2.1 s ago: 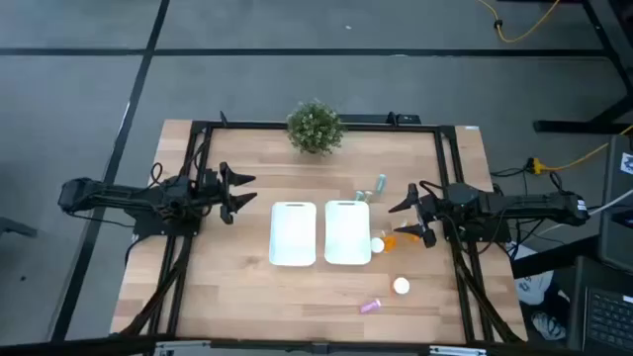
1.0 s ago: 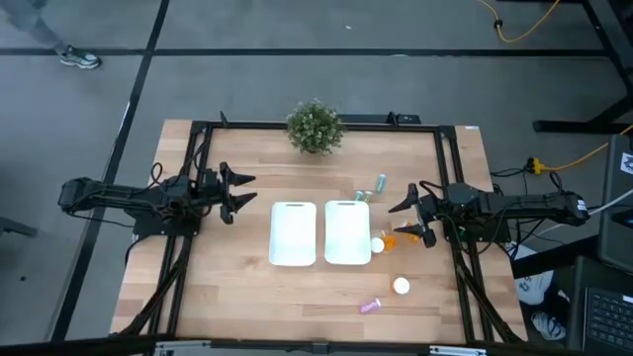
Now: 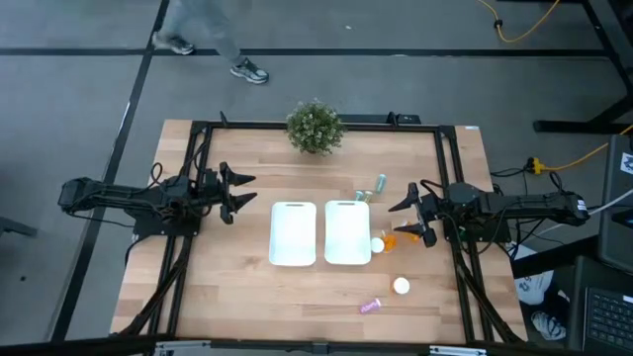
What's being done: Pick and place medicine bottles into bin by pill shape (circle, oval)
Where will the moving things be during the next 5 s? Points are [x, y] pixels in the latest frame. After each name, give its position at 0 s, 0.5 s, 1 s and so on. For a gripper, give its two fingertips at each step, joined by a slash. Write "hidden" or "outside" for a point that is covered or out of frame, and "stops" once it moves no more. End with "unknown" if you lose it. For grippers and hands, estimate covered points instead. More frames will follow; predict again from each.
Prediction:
robot's left gripper: [256, 178]/[257, 192] [256, 178]/[257, 192] [256, 178]/[257, 192] [256, 178]/[257, 192] [256, 178]/[257, 192] [256, 178]/[257, 192] [254, 174]/[257, 187] [251, 167]/[256, 179] [254, 174]/[257, 186] stops
robot's right gripper: [394, 229]/[389, 211] [394, 228]/[389, 212] [394, 229]/[389, 213] [394, 229]/[389, 213] [393, 234]/[388, 220] [390, 236]/[385, 221] [392, 242]/[385, 227] [387, 228]/[384, 212] [391, 215]/[394, 198] [404, 232]/[409, 217] [402, 227]/[409, 214]

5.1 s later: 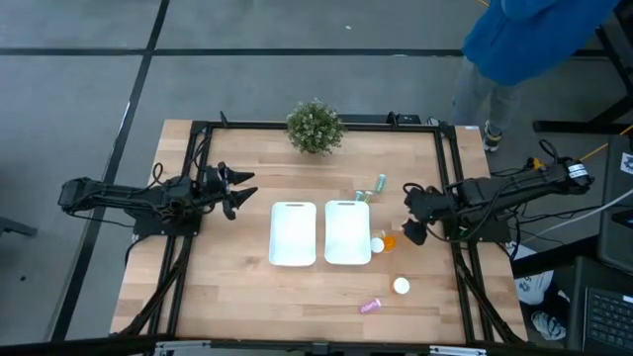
amber bottle with white cap: [408, 231] [408, 231] [407, 231] [404, 229] [403, 229] hidden hidden hidden [382, 195] [369, 205] [354, 210]
robot's right gripper: [403, 227]/[410, 213] [409, 223]/[418, 210] [407, 229]/[415, 215] [401, 232]/[404, 216] [402, 243]/[403, 226] [408, 233]/[414, 218] [408, 234]/[417, 222] [409, 237]/[416, 226] [394, 217]/[398, 208] [351, 213]/[354, 201] [335, 221]/[338, 209]

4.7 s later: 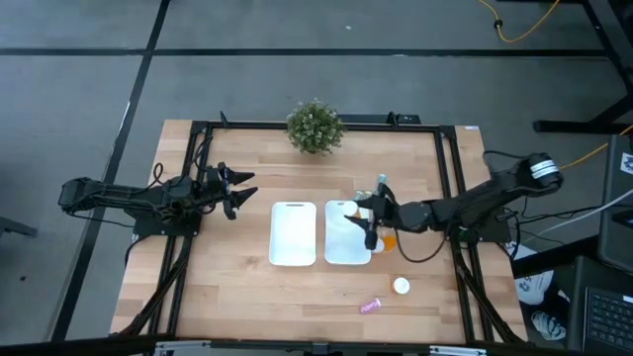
amber bottle with white cap: [361, 213] [349, 208] [395, 184] [401, 184] [399, 186] [394, 186] stops
robot's right gripper: [344, 216]/[347, 205] [343, 209]/[348, 197] [389, 182]/[398, 178] [394, 181]/[404, 178] [392, 183]/[401, 180] [389, 183]/[399, 180] [386, 184]/[398, 180] [383, 185]/[401, 180] [381, 185]/[400, 179] [381, 175]/[400, 166] [397, 152]/[418, 144]

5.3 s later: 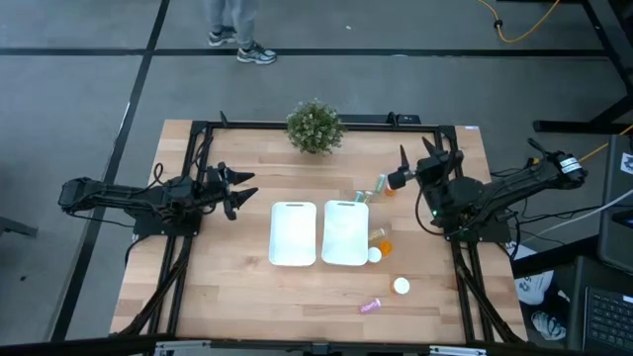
amber bottle with white cap: [393, 187] [393, 187] hidden [393, 187] hidden hidden hidden hidden hidden hidden [358, 211]
robot's right gripper: [401, 146]/[422, 138] [369, 163]/[382, 148] [387, 183]/[400, 173] [395, 191]/[409, 182] [395, 190]/[411, 179] [389, 200]/[403, 188] [384, 195]/[398, 183] [380, 190]/[394, 178] [384, 187]/[393, 179] [371, 184]/[379, 174] [355, 221]/[360, 207]

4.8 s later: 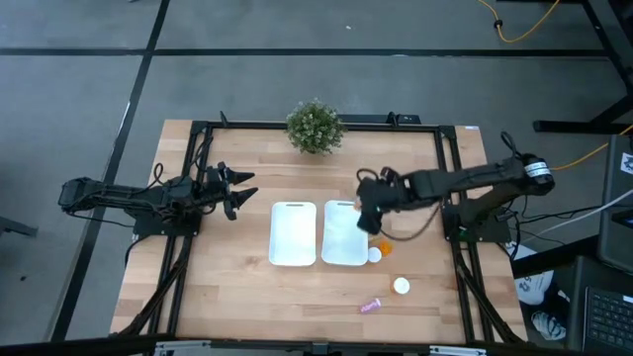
amber bottle with white cap: [362, 205] [351, 221] hidden hidden hidden hidden [337, 221] stops
robot's right gripper: [360, 209]/[366, 196] [350, 225]/[355, 211] [338, 226]/[342, 213] [336, 225]/[341, 211] [334, 226]/[339, 211] [368, 235]/[373, 218] [386, 268]/[390, 250] [386, 281]/[389, 262] [379, 267]/[384, 248] [381, 277]/[386, 255] [383, 272]/[387, 252]

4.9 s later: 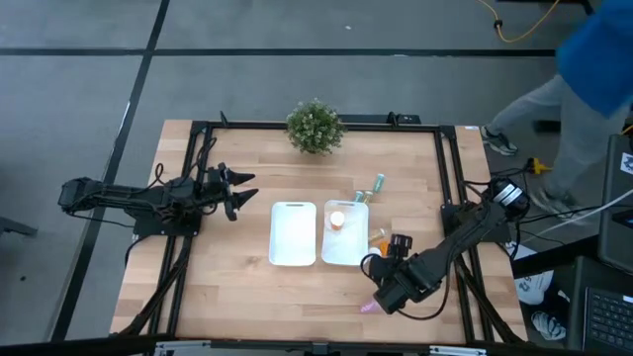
white-capped medicine bottle: [374, 255] hidden hidden hidden hidden hidden hidden hidden [360, 234] stops
robot's right gripper: [385, 276]/[388, 255] [376, 263]/[378, 242] [374, 264]/[375, 244] [370, 265]/[370, 246] [373, 262]/[373, 246] [383, 256]/[384, 241] [370, 254]/[367, 238] [358, 239]/[356, 224] [355, 230]/[355, 216] [352, 230]/[353, 215] [349, 230]/[351, 215]

